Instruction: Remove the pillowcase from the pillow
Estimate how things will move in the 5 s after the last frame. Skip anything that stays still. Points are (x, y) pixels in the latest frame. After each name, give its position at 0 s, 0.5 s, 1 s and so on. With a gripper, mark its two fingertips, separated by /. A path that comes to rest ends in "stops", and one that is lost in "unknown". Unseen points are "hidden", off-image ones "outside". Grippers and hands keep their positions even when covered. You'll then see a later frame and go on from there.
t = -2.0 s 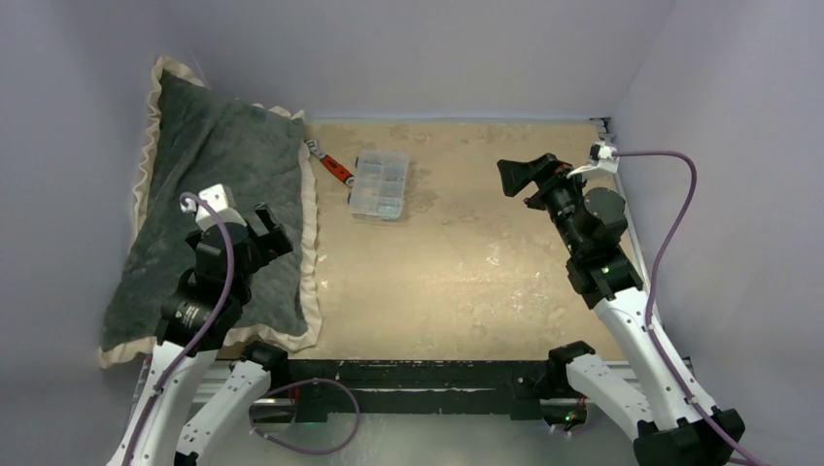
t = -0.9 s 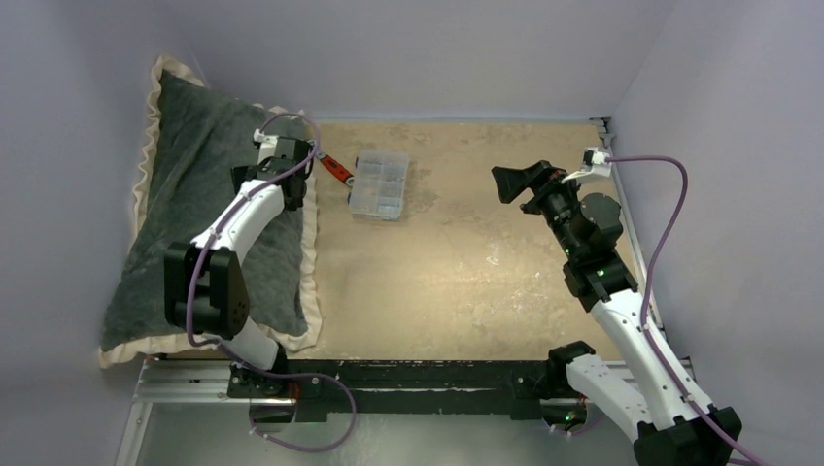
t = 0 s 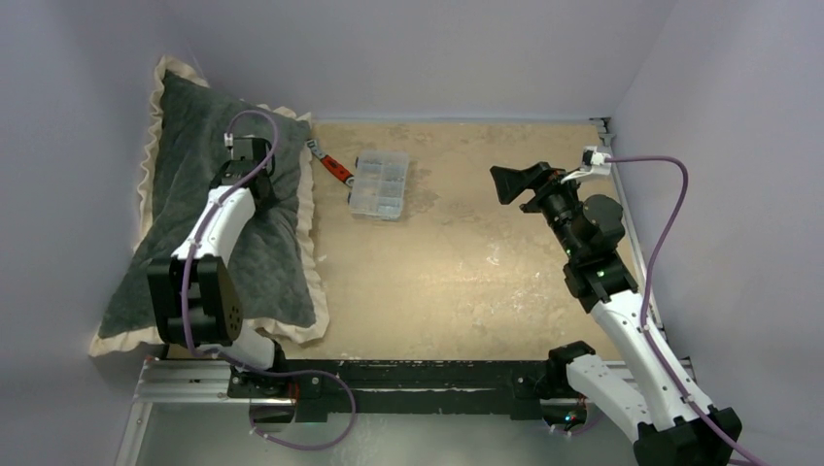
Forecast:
grey and white ruffled pillowcase: (220, 215) (342, 197) (420, 213) (417, 232) (417, 232) (417, 232) (424, 230) (502, 212) (547, 182) (521, 187) (506, 216)
robot's left gripper: (261, 207)/(264, 206) (322, 149)/(325, 149) (426, 171)/(429, 171) (395, 174)/(427, 174) (358, 218)/(393, 218) (363, 249)/(395, 249) (373, 246)/(403, 244) (335, 205)/(373, 207) (288, 213)/(331, 212) (315, 220)/(352, 224) (356, 229)/(391, 237)
robot's right gripper: (494, 167)/(524, 169) (492, 169)/(522, 169) (489, 176)/(517, 178) (477, 189)/(503, 196) (473, 207)/(497, 222) (451, 218)/(470, 224) (460, 194)/(461, 194) (522, 146)/(524, 147) (559, 114)/(561, 115) (523, 138)/(524, 139) (505, 179)/(508, 181)

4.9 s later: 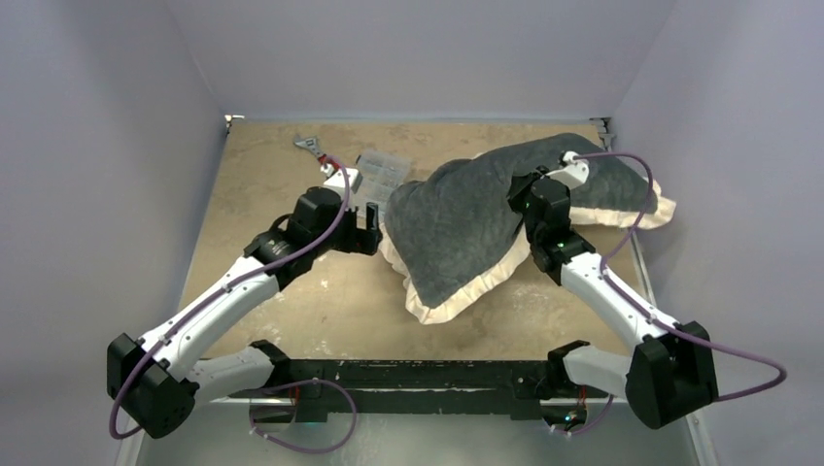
grey and white ruffled pillowcase: (509, 216) (497, 216) (471, 210) (465, 209) (465, 211) (465, 211) (475, 209) (509, 195) (464, 187) (428, 194) (416, 216)
clear plastic organizer box: (377, 183) (360, 184) stops
robot's left gripper: (348, 228)/(383, 236) (383, 227)/(416, 233) (432, 294)/(458, 308) (423, 266)/(458, 282) (379, 208)/(418, 214) (384, 226)/(420, 229) (409, 241)/(440, 244) (464, 262)/(489, 272) (439, 294)/(460, 296) (382, 285)/(406, 280) (331, 265)/(364, 256)
robot's right gripper: (512, 178)/(515, 180) (490, 181)/(508, 191) (470, 190)/(491, 197) (474, 170)/(504, 180) (523, 176)/(546, 198) (481, 209)/(502, 222) (484, 187)/(487, 188) (508, 124)/(511, 125) (416, 150)/(419, 150) (347, 174)/(361, 172) (349, 141)/(378, 136)

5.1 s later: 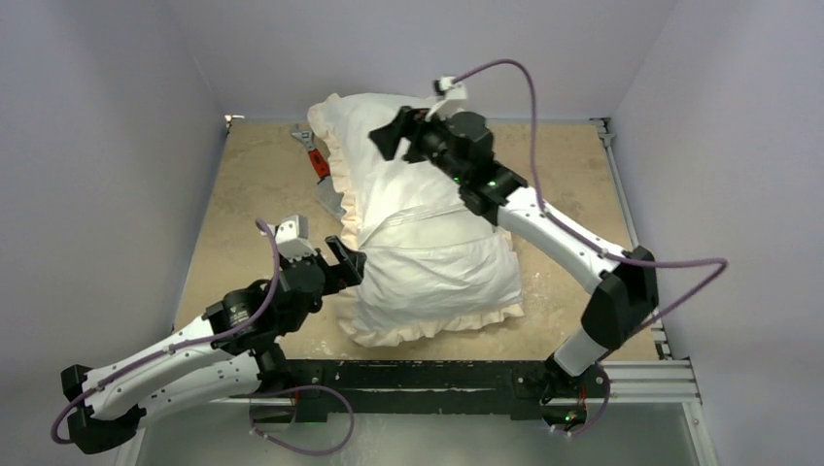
robot's left gripper: (330, 262)/(365, 255) (360, 260)/(398, 263) (397, 275)/(429, 282) (403, 262)/(436, 274) (406, 237)/(443, 250) (434, 230)/(471, 241) (413, 235)/(449, 241) (355, 229)/(394, 233) (328, 246)/(367, 248) (327, 249)/(367, 251) (327, 253)/(365, 251)
robot's right gripper: (373, 133)/(401, 130) (464, 181)/(493, 188) (443, 185)/(469, 190) (465, 144)/(493, 155) (487, 175)/(514, 192) (486, 194)/(511, 213) (472, 205)/(498, 219) (405, 217)/(437, 223) (393, 235)/(429, 238) (392, 237)/(430, 239) (383, 265)/(420, 261)

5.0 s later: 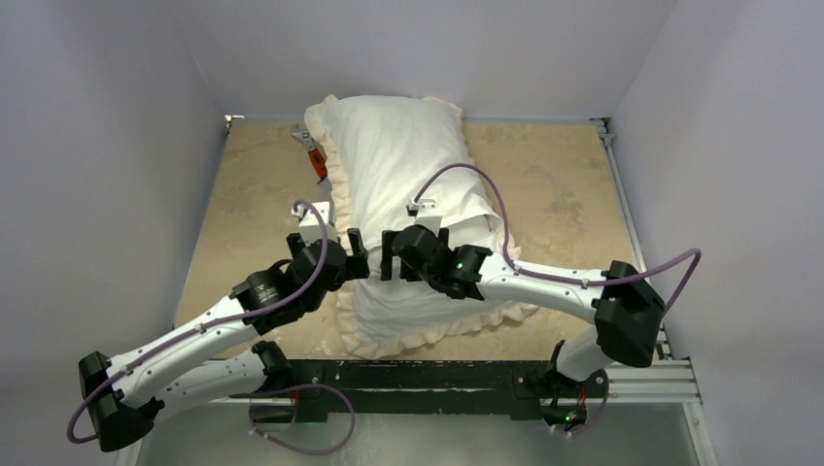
white inner pillow: (409, 220) (409, 220) (409, 220) (409, 218) (410, 208) (409, 198) (409, 196) (409, 198) (409, 203) stops
robot's left gripper: (327, 254)/(366, 251) (328, 266)/(365, 261) (337, 270)/(367, 263) (363, 285)/(365, 284) (379, 281)/(380, 281) (376, 289)/(378, 288) (362, 280)/(368, 278) (356, 273)/(379, 269) (364, 249)/(396, 250) (396, 226)/(431, 232) (397, 234)/(433, 243)
robot's right gripper: (382, 265)/(420, 262) (389, 263)/(400, 262) (385, 258)/(386, 258) (386, 247)/(386, 247) (402, 218)/(403, 218) (416, 183)/(416, 184) (415, 189)/(415, 189) (408, 198)/(409, 198) (421, 189)/(447, 192) (453, 208)/(484, 226) (455, 232)/(484, 250)

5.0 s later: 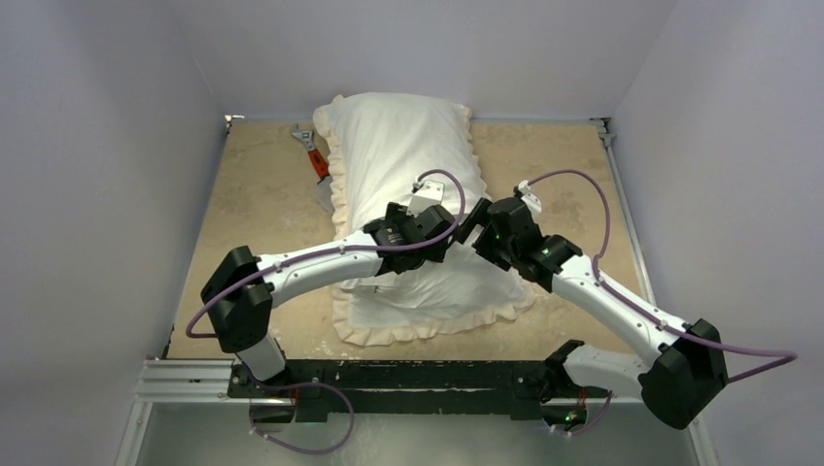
grey and white ruffled pillowcase: (413, 219) (413, 219) (411, 217) (402, 209) (396, 205) (389, 202) stops
white inner pillow: (409, 205) (409, 205) (407, 202) (398, 190) (390, 183) (382, 177) (383, 179) (386, 190) (385, 192) (386, 187) (386, 179)
clear plastic organizer box: (355, 185) (355, 185) (354, 184) (352, 182) hidden hidden hidden (339, 171) stops
robot's left gripper: (397, 234)/(433, 242) (406, 231)/(422, 234) (410, 228)/(415, 229) (378, 203)/(381, 203) (364, 184)/(367, 184) (349, 172)/(351, 171) (346, 181)/(368, 175) (397, 217)/(427, 224) (399, 244)/(425, 250) (399, 231)/(401, 231) (382, 198)/(385, 198)
robot's right gripper: (455, 232)/(484, 251) (456, 239)/(483, 253) (451, 241)/(476, 253) (463, 243)/(463, 243) (461, 244)/(461, 244) (445, 257)/(445, 257) (437, 259)/(437, 259) stops

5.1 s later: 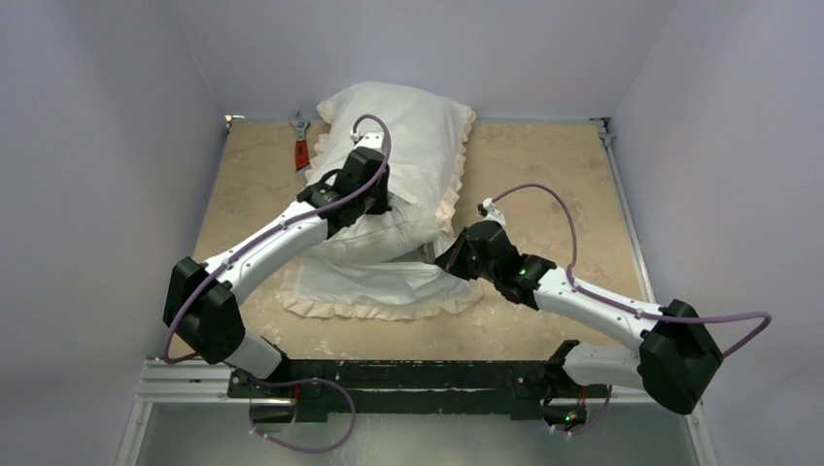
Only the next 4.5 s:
grey and white ruffled pillowcase: (388, 203) (388, 202) (392, 204) (396, 206) (397, 206) (397, 206) (397, 206) (399, 204) (404, 202) (409, 205)
white inner pillow: (386, 178) (386, 178) (392, 192) (395, 206) (394, 210) (394, 210) (395, 210) (397, 211) (400, 212) (405, 214)
robot's left gripper: (382, 197)/(384, 197) (376, 192)/(378, 192) (399, 238)/(401, 239) (394, 260)/(416, 267) (310, 245)/(350, 239) (333, 258)/(373, 257) (364, 266)/(370, 266) (366, 266)/(368, 266) (364, 274)/(366, 274) (395, 284)/(397, 284)
robot's right gripper: (437, 261)/(437, 261) (433, 258)/(433, 258) (448, 251)/(450, 252) (450, 217)/(471, 230) (410, 219)/(439, 224) (393, 230)/(423, 232) (395, 238)/(425, 241) (388, 246)/(424, 250) (435, 189)/(466, 205) (435, 170)/(466, 181)

